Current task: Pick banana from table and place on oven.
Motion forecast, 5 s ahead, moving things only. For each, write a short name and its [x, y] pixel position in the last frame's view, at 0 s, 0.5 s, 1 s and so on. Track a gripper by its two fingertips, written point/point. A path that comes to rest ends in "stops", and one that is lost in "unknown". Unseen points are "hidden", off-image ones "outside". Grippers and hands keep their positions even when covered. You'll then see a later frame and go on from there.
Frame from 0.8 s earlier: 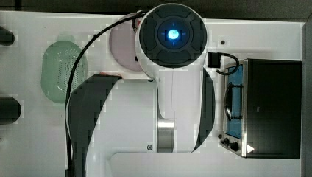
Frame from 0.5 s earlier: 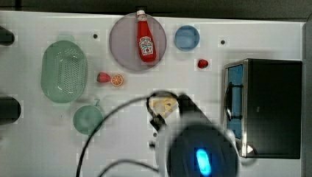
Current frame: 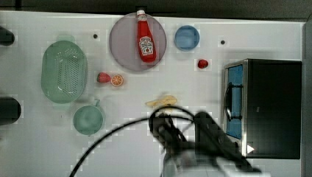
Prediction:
peeled yellow banana: [163, 105] [163, 105] [163, 105] [163, 105] [163, 105] hidden hidden [188, 76] [213, 83] [243, 92] [274, 101]
gripper: [193, 153]/[167, 122] [182, 113]/[165, 91] [175, 119]/[160, 102] [171, 111]/[158, 95] [167, 123]/[157, 112] [163, 110]/[158, 104] [168, 107]/[163, 100] [178, 88]/[170, 79] [236, 92]/[230, 82] [274, 115]/[269, 106] [277, 116]/[268, 104]

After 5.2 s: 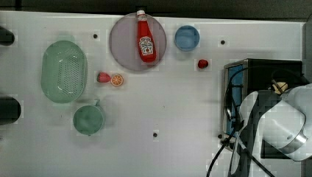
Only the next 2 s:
gripper: [279, 116]/[265, 99] [279, 123]/[259, 105] [245, 85]/[217, 63] [144, 97]/[112, 75] [161, 100]/[132, 75]

